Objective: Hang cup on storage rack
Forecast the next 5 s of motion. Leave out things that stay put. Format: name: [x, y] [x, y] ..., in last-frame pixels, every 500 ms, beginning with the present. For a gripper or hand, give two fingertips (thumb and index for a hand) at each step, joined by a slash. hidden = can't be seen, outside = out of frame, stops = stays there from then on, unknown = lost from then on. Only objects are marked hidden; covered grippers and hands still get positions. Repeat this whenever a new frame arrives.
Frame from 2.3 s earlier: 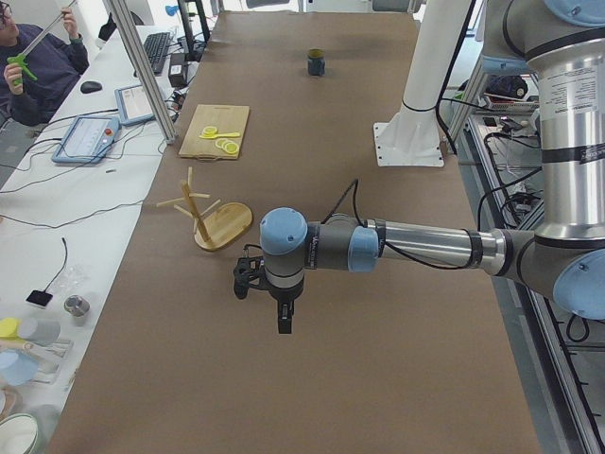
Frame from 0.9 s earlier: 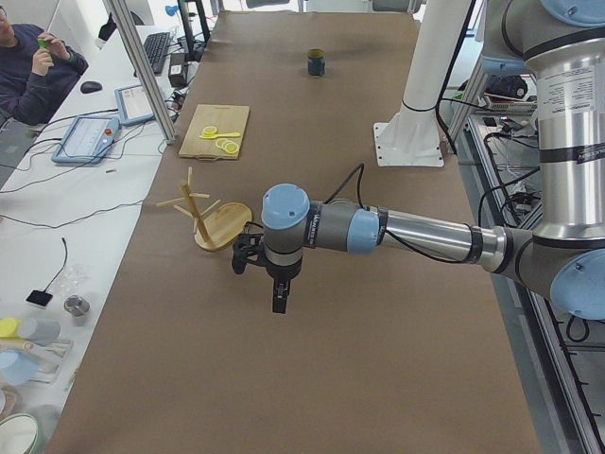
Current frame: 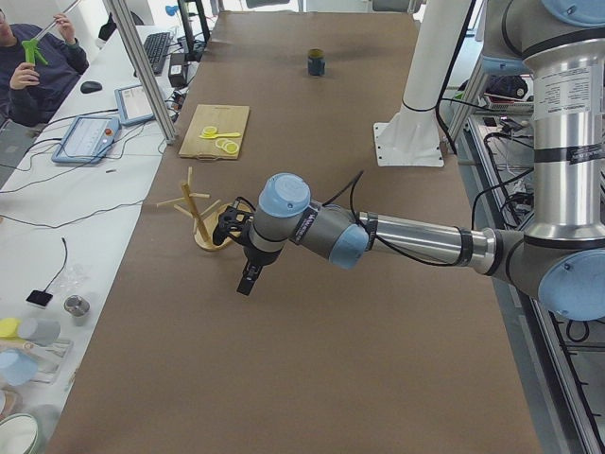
dark teal cup: [316, 62] [316, 62] [316, 62] [316, 62] [314, 62] [306, 59] [299, 64] [294, 84] [289, 104] [290, 118] [293, 126]
robot's right gripper: [299, 2]/outside [300, 26]/[297, 18] [309, 48]/[306, 39] [314, 57]/[311, 49] [313, 58]/[312, 55] [306, 53]/[306, 53] [294, 56]/[294, 56] [288, 78]/[288, 78] [296, 98]/[297, 97] [296, 112]/[297, 111] [304, 125]/[305, 124]

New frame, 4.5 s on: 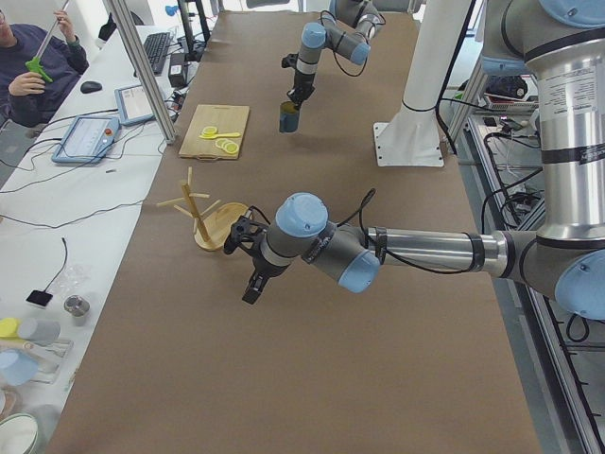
dark teal cup: [289, 117] [292, 125] [296, 133] [298, 139] [298, 139] [298, 139] [298, 139] hidden hidden [298, 139] [298, 139]
green-handled grabber tool: [47, 41] [46, 41] [45, 41] [46, 43] [50, 46] [54, 50] [55, 50] [50, 42] [45, 35] [41, 27] [39, 25]
human hand on the left: [27, 74]/[42, 76] [25, 73]/[39, 76] [23, 72]/[36, 77] [21, 72]/[35, 78] [20, 74]/[36, 79] [19, 76]/[38, 80] [19, 77]/[38, 80] [21, 76]/[36, 74] [18, 74]/[30, 70] [8, 72]/[19, 67] [3, 70]/[12, 65]
robot's left gripper: [248, 296]/[262, 266] [248, 298]/[263, 268] [249, 300]/[263, 270] [242, 289]/[259, 261] [244, 254]/[262, 229] [251, 219]/[267, 197] [261, 186]/[276, 168] [264, 169]/[277, 154] [270, 162]/[284, 148] [285, 161]/[298, 148] [287, 162]/[301, 148]
robot's right gripper: [296, 110]/[297, 110] [304, 123]/[304, 123] [302, 130]/[305, 128] [284, 109]/[294, 102] [272, 76]/[278, 65] [274, 51]/[276, 41] [282, 28]/[282, 19] [290, 18]/[291, 10] stops

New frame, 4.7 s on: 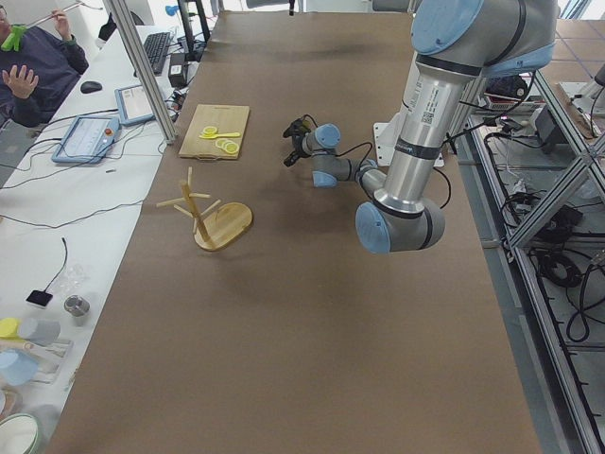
dark teal cup: [298, 139] [298, 139] [298, 139] [298, 139] [298, 139] [297, 137] [296, 133] [295, 129] [285, 124] [264, 118] [242, 112]
green-handled grabber tool: [40, 24] [38, 27] [36, 30] [34, 32] [35, 32] [36, 30] [37, 26] [37, 22] [38, 18] [38, 15] [38, 11]
human hand on the left: [4, 71]/[14, 66] [2, 70]/[10, 64] [1, 69]/[5, 62] [0, 68]/[2, 60] [0, 67]/[3, 59] [0, 66]/[3, 59] [0, 64]/[5, 60] [0, 62]/[7, 60] [2, 61]/[10, 61] [8, 61]/[17, 62] [13, 61]/[23, 63]
robot's left gripper: [287, 162]/[300, 148] [288, 162]/[301, 149] [295, 160]/[309, 146] [298, 156]/[309, 145] [295, 152]/[302, 146] [294, 148]/[299, 143] [294, 147]/[296, 145] [294, 143]/[295, 142] [280, 135]/[281, 134] [259, 134]/[259, 133] [252, 129]/[251, 128]

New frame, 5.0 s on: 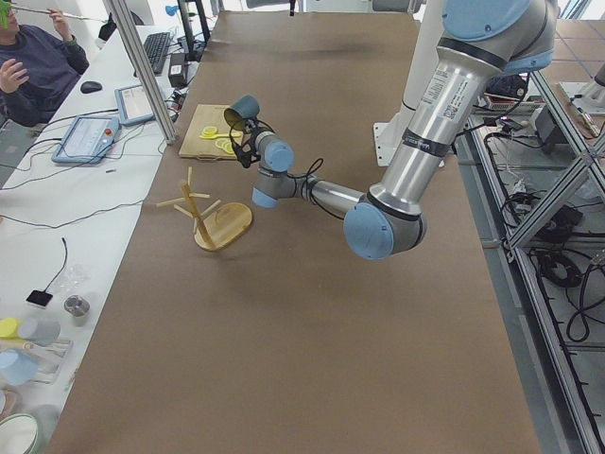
dark teal cup: [242, 112] [223, 126] [204, 141] [191, 154] [190, 165] [190, 173] [189, 177] stops
green-handled grabber tool: [38, 11] [45, 9] [52, 6] [57, 4] [59, 3] [61, 3] [62, 3] [63, 3] [65, 4] stops
human hand on the left: [13, 61]/[23, 63] [16, 61]/[25, 65] [20, 62]/[28, 66] [22, 63]/[30, 68] [25, 64]/[33, 69] [27, 65]/[34, 70] [28, 66]/[35, 71] stops
human hand on the right: [52, 16]/[48, 9] [53, 15]/[51, 8] [55, 13]/[54, 7] [56, 12]/[56, 5] [58, 11]/[57, 4] [60, 10]/[58, 3] [61, 10]/[60, 3] [62, 10]/[61, 3] [64, 11]/[64, 3] stops
robot's left gripper: [252, 129]/[252, 128] [230, 135]/[229, 135] [215, 143]/[213, 143] [208, 155]/[207, 155] [206, 167]/[205, 167] [208, 174]/[207, 174] [217, 173]/[205, 174] [229, 163]/[208, 163] [241, 142]/[222, 136] [262, 149]/[256, 128] [261, 185]/[273, 161]

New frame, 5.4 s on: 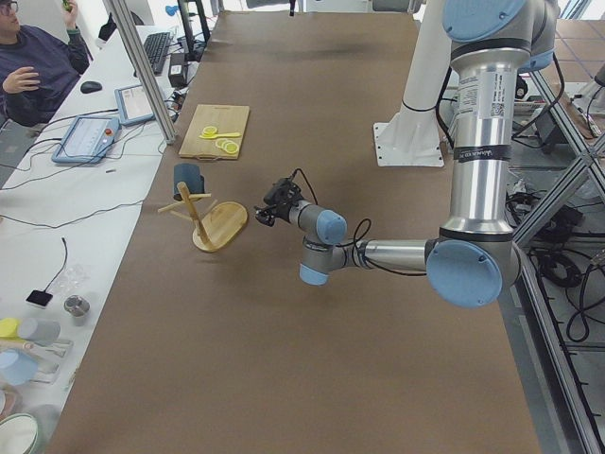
green-handled grabber tool: [68, 7] [67, 7] [67, 7] [66, 7] [65, 7] [64, 7] [65, 7] [65, 7] [69, 10] [70, 14] [70, 19]
human hand on the right: [64, 11]/[68, 1] [64, 12]/[68, 1] [64, 12]/[68, 1] [64, 12]/[68, 1] [63, 12]/[67, 1] [62, 11]/[66, 1] [61, 10]/[66, 1] [61, 9]/[66, 1] [63, 10]/[69, 2] [64, 15]/[68, 8] [64, 19]/[68, 14]
robot's left gripper: [253, 216]/[272, 198] [230, 250]/[251, 239] [203, 309]/[229, 301] [224, 346]/[250, 330] [285, 339]/[285, 304] [299, 334]/[295, 301] [299, 327]/[297, 295] [291, 325]/[295, 293] stops

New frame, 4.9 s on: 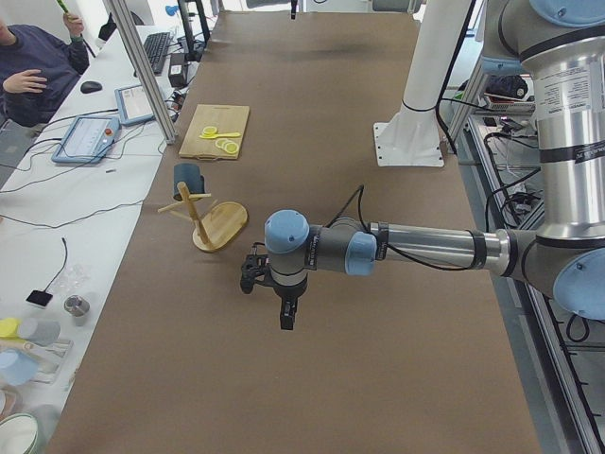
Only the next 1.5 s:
green-handled grabber tool: [70, 17] [70, 24] [68, 36] [66, 45]
human hand on the right: [64, 18]/[68, 13] [63, 22]/[66, 18] [61, 40]/[64, 35] [59, 54]/[62, 47]

